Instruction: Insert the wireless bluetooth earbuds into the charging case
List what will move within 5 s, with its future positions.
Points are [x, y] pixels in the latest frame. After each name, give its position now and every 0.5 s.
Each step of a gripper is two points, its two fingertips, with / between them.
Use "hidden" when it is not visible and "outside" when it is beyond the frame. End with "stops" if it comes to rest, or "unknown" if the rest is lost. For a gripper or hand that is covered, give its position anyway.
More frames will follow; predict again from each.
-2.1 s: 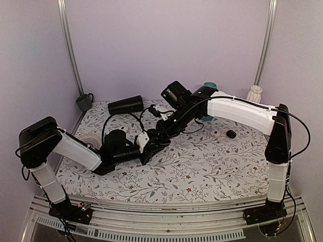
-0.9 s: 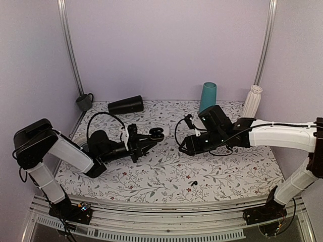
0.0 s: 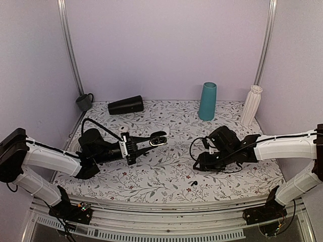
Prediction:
black charging case: [158, 138] [155, 141] [152, 140] [148, 138] stops
robot's left gripper: [155, 139]/[157, 145] [152, 143]/[154, 148] [150, 143]/[151, 148] [146, 140]/[148, 145] stops
robot's right gripper: [194, 167]/[202, 168] [193, 175]/[200, 176] [194, 182]/[202, 184] [190, 185]/[197, 188] [190, 177]/[197, 180] [189, 176]/[196, 176] [192, 180]/[199, 179] [189, 180]/[197, 179] [191, 183]/[199, 182] [190, 186]/[198, 184] [191, 182]/[198, 180]

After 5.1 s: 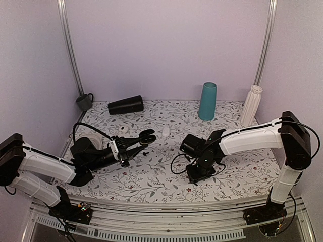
black charging case: [147, 136] [147, 136] [148, 136] [148, 136] [148, 135] [148, 133] [154, 125] [162, 119] [167, 116] [170, 116] [171, 115]
black earbud: [195, 183] [195, 183] [194, 183] [194, 183] [192, 177] [186, 155] [178, 125] [171, 113] [168, 108] hidden hidden
robot's left gripper: [145, 139]/[147, 144] [145, 140]/[147, 144] [146, 139]/[148, 143] [146, 139]/[148, 144] [146, 138]/[148, 143] [146, 137]/[148, 141] [152, 129]/[155, 132] [162, 122]/[164, 125] [166, 122]/[169, 125] [168, 119]/[171, 122] [170, 121]/[173, 124]
robot's right gripper: [191, 181]/[198, 179] [191, 183]/[197, 180] [192, 183]/[197, 179] [193, 182]/[196, 180] [190, 180]/[192, 178] [186, 156]/[189, 155] [177, 120]/[180, 120] [170, 106]/[173, 107] [167, 104]/[170, 104] [168, 108]/[171, 108] [169, 111]/[172, 111]

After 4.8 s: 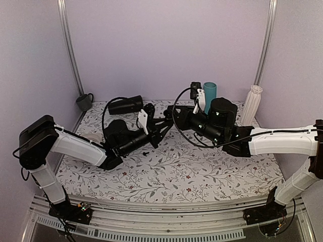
robot's right gripper: [169, 108]/[171, 108] [169, 111]/[172, 110] [170, 111]/[173, 111] [171, 112]/[174, 112] [171, 114]/[174, 113] [171, 115]/[174, 114] [171, 115]/[174, 115] [172, 117]/[174, 116] [171, 117]/[175, 117] [170, 117]/[174, 116] [168, 115]/[173, 115]

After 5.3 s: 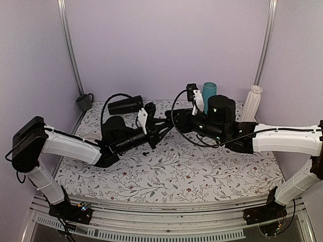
black charging case: [172, 116] [164, 115] [142, 115] [122, 114] [111, 108] [112, 109] [113, 110] [114, 111] [117, 110] [120, 110] [128, 111]
black earbud: hidden [166, 115] [144, 115] [124, 114] [113, 109] [115, 110] [116, 110] [117, 111] [120, 110] [123, 110] [130, 111]
robot's left gripper: [170, 121]/[173, 125] [161, 120]/[164, 123] [141, 122]/[144, 125] [120, 118]/[122, 122] [111, 113]/[113, 117] [112, 114]/[114, 117] [113, 114]/[115, 118] [114, 115]/[116, 118] [116, 116]/[117, 119] [118, 112]/[119, 115] [128, 117]/[130, 120]
robot's right gripper: [167, 113]/[173, 113] [171, 111]/[178, 111] [172, 112]/[180, 112] [154, 130]/[161, 129] [140, 147]/[146, 145] [141, 153]/[146, 150] [141, 157]/[147, 154] [143, 157]/[149, 154] [145, 156]/[150, 153] [150, 157]/[153, 155] [165, 174]/[167, 172]

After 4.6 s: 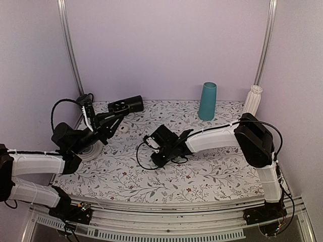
black charging case: [121, 110] [128, 111] stops
black earbud: [124, 110] [131, 111] stops
black earbud: hidden hidden hidden [169, 175] [169, 175] [169, 175] [169, 175] [169, 175] [170, 180] stops
robot's left gripper: [120, 113]/[122, 115] [130, 117]/[131, 120] [130, 116]/[132, 118] [130, 115]/[131, 118] stops
robot's right gripper: [154, 161]/[156, 159] [165, 175]/[169, 173] [162, 170]/[168, 167] [163, 171]/[165, 170] [164, 172]/[166, 171] [164, 173]/[165, 173] [164, 172]/[166, 172] [165, 172]/[167, 172] [167, 176]/[169, 176] [169, 172]/[171, 172] [166, 178]/[168, 178]

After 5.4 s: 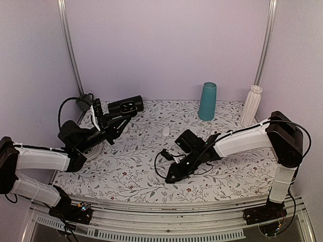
robot's right gripper: [167, 181]/[168, 181] [168, 177]/[170, 177] [167, 178]/[169, 178] [166, 180]/[168, 180] [166, 182]/[168, 182] [167, 179]/[169, 179] [169, 179]/[171, 179] [170, 175]/[172, 175] [172, 170]/[177, 169] [168, 172]/[174, 169] [170, 177]/[176, 173]

